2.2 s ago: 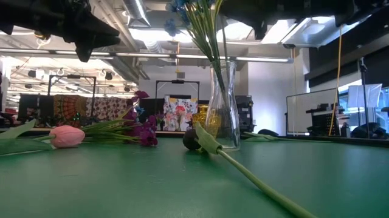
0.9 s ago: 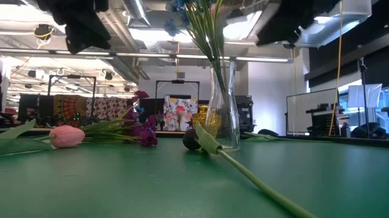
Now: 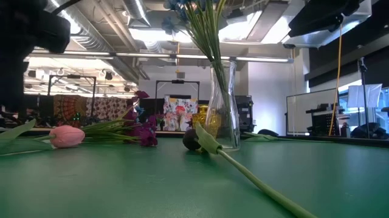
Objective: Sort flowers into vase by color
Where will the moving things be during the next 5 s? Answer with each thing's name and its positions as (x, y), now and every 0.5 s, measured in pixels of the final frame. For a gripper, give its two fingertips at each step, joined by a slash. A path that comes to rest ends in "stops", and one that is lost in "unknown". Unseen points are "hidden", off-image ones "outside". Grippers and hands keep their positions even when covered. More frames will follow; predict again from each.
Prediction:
pink tulip: (40, 140) (40, 140) (40, 141) (47, 143) (56, 146) (70, 147) (74, 106) (82, 63) (89, 36) hidden hidden
robot's left gripper: (14, 111)/(15, 106) outside outside (21, 143)/(25, 136) (57, 153)/(64, 148) (76, 150)/(82, 147) (60, 136)/(60, 136) (107, 18)/(107, 18) outside outside outside
robot's right gripper: (289, 27)/(289, 35) (288, 25)/(288, 34) (287, 26)/(287, 34) (287, 26)/(287, 34) (287, 26)/(287, 34) (287, 26)/(287, 34) (287, 25)/(287, 34) outside/(275, 8) outside outside outside

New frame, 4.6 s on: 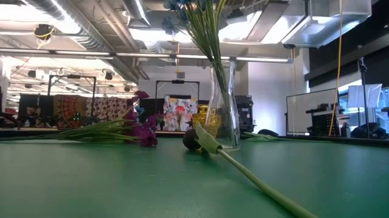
pink tulip: hidden hidden hidden hidden hidden hidden hidden (245, 21) (230, 31) (230, 41) (233, 57)
robot's left gripper: outside outside outside outside outside outside outside outside (129, 9)/(129, 3) (128, 15)/(129, 10) (125, 27)/(127, 23)
robot's right gripper: outside outside outside outside outside outside outside outside outside (224, 22)/(224, 25) (238, 15)/(235, 30)

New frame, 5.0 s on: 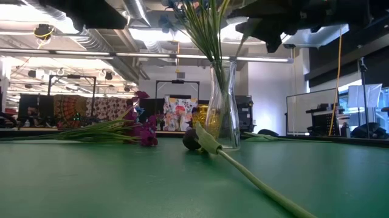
blue flower bunch: (123, 124) (123, 124) (123, 124) (123, 124) (126, 118) (133, 102) hidden hidden hidden hidden hidden
robot's left gripper: (125, 27)/(127, 23) (122, 39)/(126, 37) (112, 80)/(118, 80) (104, 121)/(108, 121) (105, 138)/(109, 140) (117, 114)/(117, 114) (138, 30)/(138, 30) outside outside outside outside
robot's right gripper: (238, 15)/(235, 30) (273, 17)/(265, 36) (289, 35)/(278, 55) (289, 35)/(278, 54) (287, 36)/(277, 55) (286, 36)/(276, 55) (287, 27)/(276, 46) outside outside outside outside

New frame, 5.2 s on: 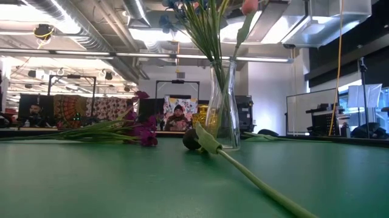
blue flower bunch: hidden hidden hidden hidden (226, 26) (221, 40) (221, 44) (226, 46) (230, 46) stops
robot's left gripper: outside outside outside outside outside outside outside outside outside (111, 56)/(112, 51) (92, 112)/(91, 112)
robot's right gripper: outside outside outside outside (227, 26)/(227, 26) (219, 46)/(219, 46) (221, 50)/(220, 53) (235, 40)/(234, 49) (261, 46)/(256, 62) (304, 1)/(286, 29) outside

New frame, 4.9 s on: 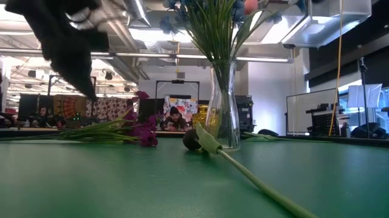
purple flower bunch: (107, 129) (107, 129) (107, 129) (123, 100) (147, 31) (168, 23) (188, 31) (196, 35) (199, 44) (194, 41) (190, 41)
small yellow glass vase: (205, 122) (205, 122) (205, 122) (205, 122) (205, 122) (205, 122) (205, 122) (205, 122) (194, 123) stops
robot's left gripper: (95, 102)/(95, 101) (76, 135)/(75, 137) (71, 142)/(71, 145) (96, 126)/(96, 126) (148, 47)/(149, 47) (174, 8)/(174, 8) (193, 40)/(193, 40) (202, 46)/(202, 45) (206, 57)/(207, 57) (200, 45)/(200, 45) (194, 55)/(194, 55)

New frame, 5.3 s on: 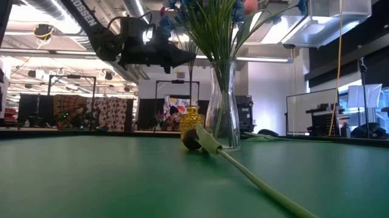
purple flower bunch: (190, 42) (193, 63) (196, 80) stops
dark purple tulip: (236, 165) (236, 165) (236, 165) (236, 165) (236, 165) (236, 165) (236, 165) (236, 165) (236, 165) (236, 165) (231, 158)
robot's left gripper: (195, 57)/(195, 56) (197, 71)/(197, 70) (187, 83)/(189, 79) (158, 67)/(160, 60) (151, 54)/(151, 45) (135, 42)/(134, 25) (122, 57)/(119, 36) (126, 72)/(125, 54) (124, 72)/(122, 54) stops
robot's right gripper: outside outside outside outside outside/(342, 9) outside (363, 25)/(359, 73) outside/(358, 12) (233, 12)/(255, 57) (210, 138)/(239, 142) (229, 163)/(244, 162)

